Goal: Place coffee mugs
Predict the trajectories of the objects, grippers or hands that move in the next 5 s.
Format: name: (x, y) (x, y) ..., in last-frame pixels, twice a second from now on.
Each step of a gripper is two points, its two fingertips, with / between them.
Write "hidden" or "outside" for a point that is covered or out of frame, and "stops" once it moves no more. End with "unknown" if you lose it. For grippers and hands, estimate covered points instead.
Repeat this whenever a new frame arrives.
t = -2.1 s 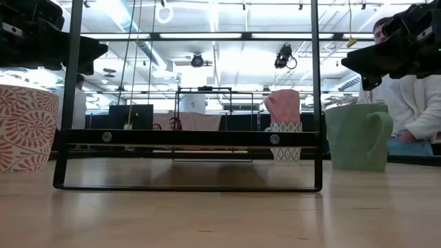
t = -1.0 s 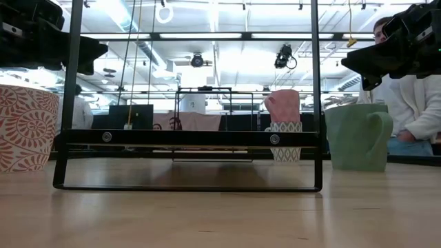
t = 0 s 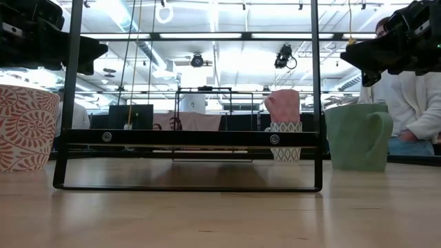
robot's right gripper: (344, 51)/(339, 58) (345, 36)/(337, 51) (347, 12)/(337, 33) (319, 15)/(320, 28) (290, 37)/(293, 42) (276, 68)/(278, 71) (277, 83)/(279, 85) (279, 95)/(281, 96) (281, 102)/(282, 102) stops

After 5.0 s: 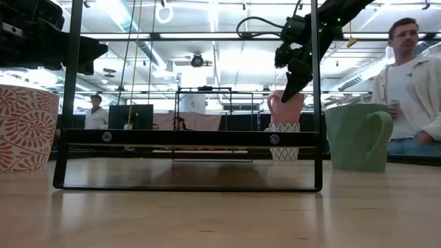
pink mug: (286, 108) (286, 88) (259, 53) (224, 51) (197, 74) (189, 99) (190, 105) (190, 113) (190, 117) stops
robot's right gripper: (282, 100)/(282, 101) (285, 81)/(285, 81) (259, 33)/(259, 34) (213, 32)/(213, 33) (194, 61)/(194, 62) (186, 85)/(187, 86) (185, 93)/(186, 94) (184, 107)/(184, 107) (185, 107)/(186, 108) stops

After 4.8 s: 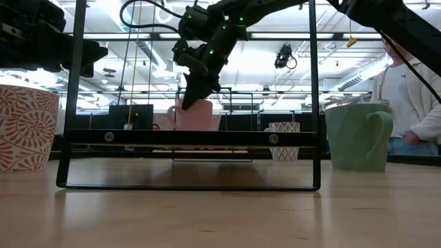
robot's right gripper: (186, 108)/(188, 108) (184, 107)/(189, 109) (186, 93)/(191, 96) (206, 66)/(210, 70) (241, 56)/(242, 61) (264, 52)/(264, 57) (273, 85)/(273, 86) (275, 106)/(274, 105) (277, 120)/(276, 119) (277, 127)/(277, 126) (280, 127)/(280, 126)

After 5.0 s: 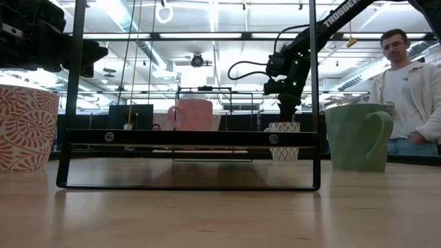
white mug with gray diamond pattern: (284, 142) (286, 141) (285, 141) (291, 138) (290, 136) (286, 135) (292, 138) (296, 141) stops
robot's right gripper: (280, 127)/(280, 126) (287, 134)/(287, 133) (289, 134)/(290, 134) (298, 131)/(300, 131) (303, 128)/(305, 128) (300, 127)/(303, 127) (306, 129)/(309, 129) (310, 135)/(315, 135) (304, 135)/(314, 135) (308, 123)/(321, 123) (312, 84)/(320, 86)

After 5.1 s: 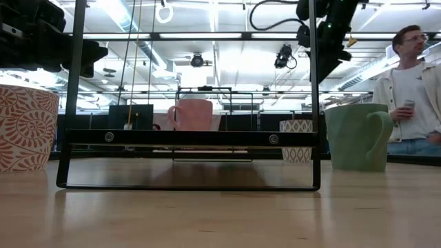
white mug with gray diamond pattern: (296, 141) (296, 141) (296, 141) (296, 141) (297, 141) (307, 127) (287, 81) (259, 67) (248, 86) (242, 98) (239, 105)
robot's right gripper: (311, 82)/(317, 83) (287, 98)/(286, 97) (289, 123)/(288, 123) (296, 129)/(295, 129) (296, 129)/(297, 129) (307, 113)/(307, 113) (295, 74)/(296, 74) (270, 62)/(271, 63) (256, 81)/(257, 81) (256, 87)/(258, 87) (252, 103)/(253, 103)

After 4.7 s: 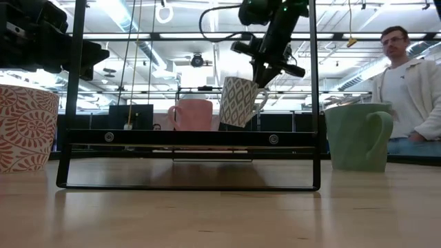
white mug with gray diamond pattern: (240, 102) (238, 107) (236, 112) (234, 117) stops
robot's left gripper: (109, 55)/(100, 50) (109, 55)/(100, 50) (109, 55)/(100, 50) (108, 57)/(100, 51) (108, 56)/(100, 51) (108, 56)/(100, 51) (108, 56)/(100, 51) (111, 43)/(103, 36) (111, 0)/outside outside outside
robot's right gripper: (254, 93)/(255, 93) (251, 107)/(252, 108) (245, 105)/(249, 107) (244, 105)/(248, 107) (243, 105)/(248, 107) (242, 104)/(249, 107) (240, 98)/(250, 103) (252, 65)/(260, 71) (264, 61)/(272, 66) stops

